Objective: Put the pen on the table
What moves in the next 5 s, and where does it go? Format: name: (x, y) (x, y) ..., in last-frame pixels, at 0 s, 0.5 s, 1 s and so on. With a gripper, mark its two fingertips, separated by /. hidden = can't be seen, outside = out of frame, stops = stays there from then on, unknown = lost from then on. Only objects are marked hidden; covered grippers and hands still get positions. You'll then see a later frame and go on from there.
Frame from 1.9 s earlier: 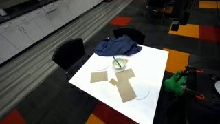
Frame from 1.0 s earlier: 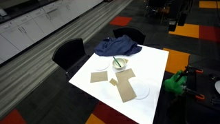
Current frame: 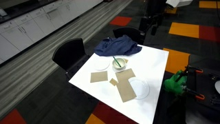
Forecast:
gripper: (152, 35)/(143, 39) (141, 37)/(133, 41) (131, 38)/(123, 42) (125, 42)/(118, 45) (124, 46)/(117, 50) (125, 49)/(118, 53) (124, 52)/(117, 57) (123, 54)/(116, 59) (122, 56)/(116, 61) (122, 58)/(117, 62) (121, 59)/(116, 63)

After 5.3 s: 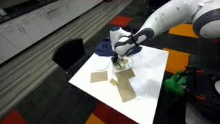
green pen: (117, 62) (118, 62) (119, 61) (117, 56) (115, 51) (116, 46) (120, 40) (123, 40) (130, 44) (140, 47) (145, 52)
gripper: (121, 59)/(116, 64) (121, 60)/(116, 63) (119, 62)/(118, 62) (118, 60)/(117, 61) (114, 55)/(113, 55) (116, 44)/(115, 45) (121, 37)/(120, 38) (122, 39)/(121, 40) (129, 44)/(128, 45) (141, 46)/(140, 47) (145, 50)/(144, 51)

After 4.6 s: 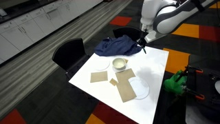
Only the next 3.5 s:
green pen: (143, 48) (145, 53) (147, 59) (146, 63) (145, 64) (143, 66) stops
gripper: (143, 47)/(142, 47) (146, 52)/(144, 52) (148, 58)/(147, 59) (147, 62)/(146, 63) (147, 64)/(144, 65) (148, 61)/(140, 65) (147, 56)/(139, 60) (151, 51)/(143, 56)

